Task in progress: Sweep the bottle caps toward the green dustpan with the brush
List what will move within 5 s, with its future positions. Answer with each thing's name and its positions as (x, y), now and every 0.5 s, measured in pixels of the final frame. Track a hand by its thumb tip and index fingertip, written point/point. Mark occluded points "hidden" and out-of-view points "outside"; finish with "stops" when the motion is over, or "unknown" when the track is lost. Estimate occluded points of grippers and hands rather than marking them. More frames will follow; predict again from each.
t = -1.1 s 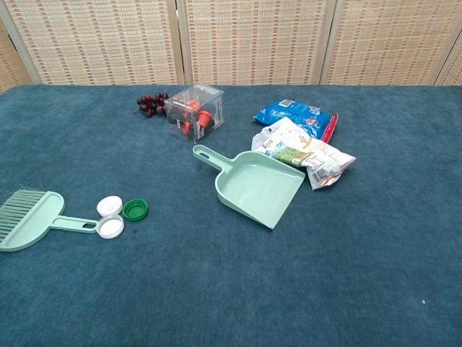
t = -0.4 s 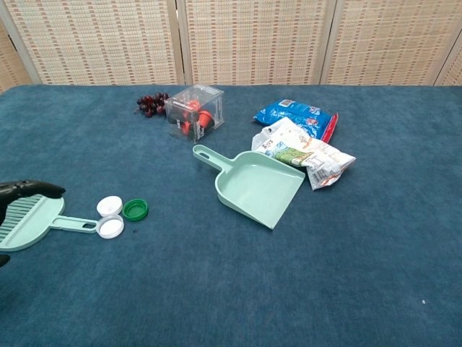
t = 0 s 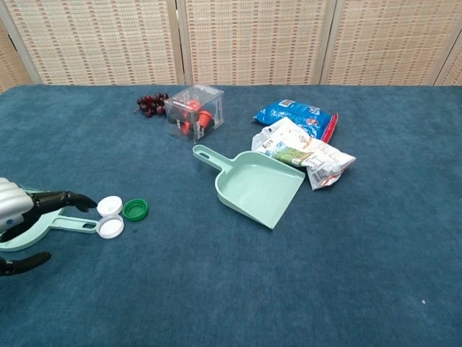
mint green hand brush: (36, 220) (36, 220) (36, 220) (35, 221) (35, 202) (48, 172) (75, 185) (112, 200) (160, 208) (176, 200) (72, 181)
white bottle cap: (110, 206) (110, 206) (110, 206) (110, 206) (110, 206) (110, 206) (110, 206) (124, 206) (161, 204) hidden (176, 200)
translucent white bottle cap: (110, 226) (110, 226) (110, 226) (110, 226) (110, 226) (110, 226) (110, 226) (119, 227) (162, 230) (190, 237) (190, 237)
green bottle cap: (135, 210) (135, 210) (135, 210) (135, 210) (135, 210) (135, 210) (135, 210) (145, 211) (178, 215) hidden (194, 215)
five-fingered robot hand: (50, 255)/(96, 205) (48, 233)/(78, 207) (61, 236)/(89, 211) (66, 233)/(79, 222) (67, 205)/(75, 187) (53, 139)/(61, 136) (79, 149)/(86, 148) (124, 169)/(130, 166) (178, 178)/(182, 173) (200, 180)/(205, 171) (105, 179)/(109, 166)

